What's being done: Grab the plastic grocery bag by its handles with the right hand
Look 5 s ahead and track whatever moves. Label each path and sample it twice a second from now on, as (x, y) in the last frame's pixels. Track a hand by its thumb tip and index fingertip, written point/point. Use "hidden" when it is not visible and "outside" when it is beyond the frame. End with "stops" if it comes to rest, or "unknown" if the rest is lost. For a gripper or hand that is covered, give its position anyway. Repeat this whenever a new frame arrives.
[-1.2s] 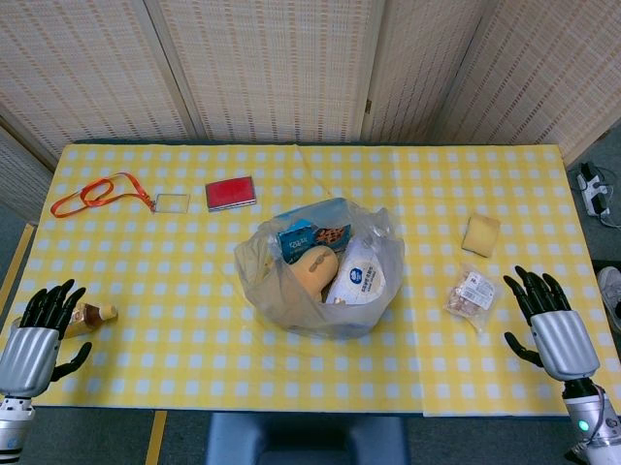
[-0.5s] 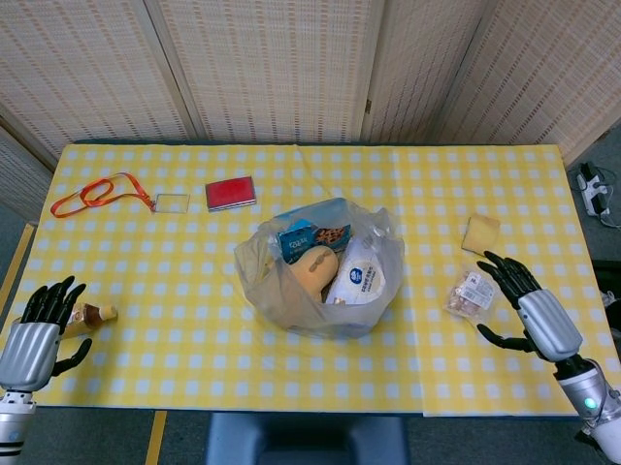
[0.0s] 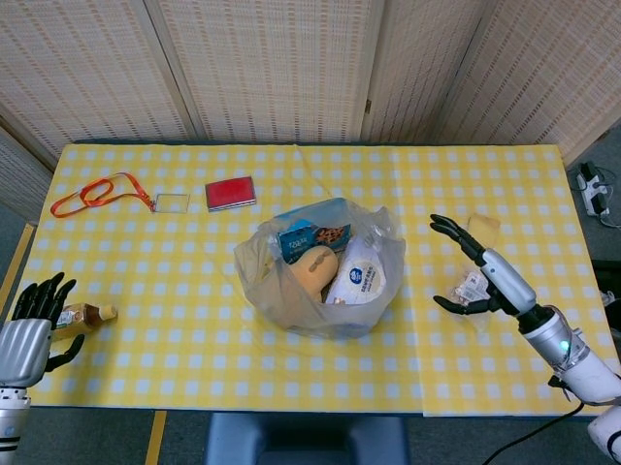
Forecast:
left robot hand: (82, 335)/(75, 281) (77, 334)/(69, 279) (77, 335)/(69, 279) (78, 335)/(69, 280) (77, 334)/(68, 279) (78, 334)/(69, 279) (80, 334)/(72, 279) (80, 334)/(71, 278) (76, 333)/(67, 277) (73, 333)/(62, 277) (71, 333)/(60, 277)
right robot hand: (434, 297)/(431, 225) (405, 290)/(385, 219) (398, 305)/(388, 231) (395, 309)/(386, 237) (398, 305)/(392, 234) (401, 304)/(394, 236) (396, 307)/(387, 245) (393, 306)/(382, 253) (374, 316)/(358, 257) (355, 322)/(335, 258) (334, 327)/(307, 261)

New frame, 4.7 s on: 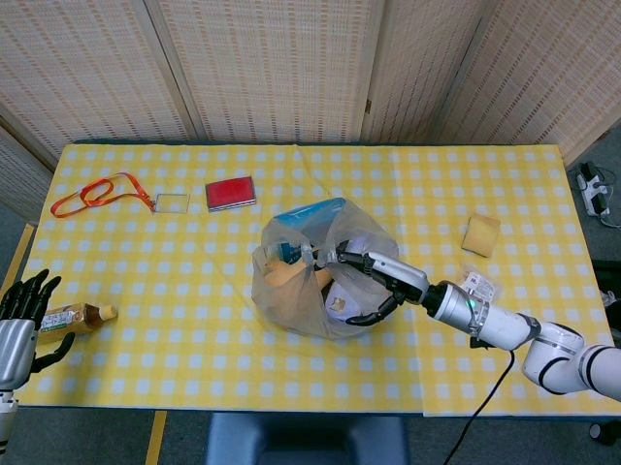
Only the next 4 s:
translucent plastic bag of groceries: (323, 268) (318, 270) (315, 274) (312, 279) (304, 286) (292, 289) (276, 290) (261, 277) (310, 245)
left robot hand: (72, 333)/(60, 277) (71, 333)/(59, 277) (70, 333)/(59, 277) (70, 333)/(58, 277) (70, 333)/(57, 277) (66, 334)/(52, 277) (63, 334)/(46, 277) (68, 334)/(54, 278) (69, 334)/(54, 278)
right robot hand: (346, 322)/(326, 258) (326, 331)/(294, 264) (313, 340)/(274, 274) (298, 350)/(253, 281) (271, 356)/(224, 283) (235, 337)/(195, 282) (224, 296)/(201, 272) (258, 234)/(252, 243) (282, 193)/(298, 217)

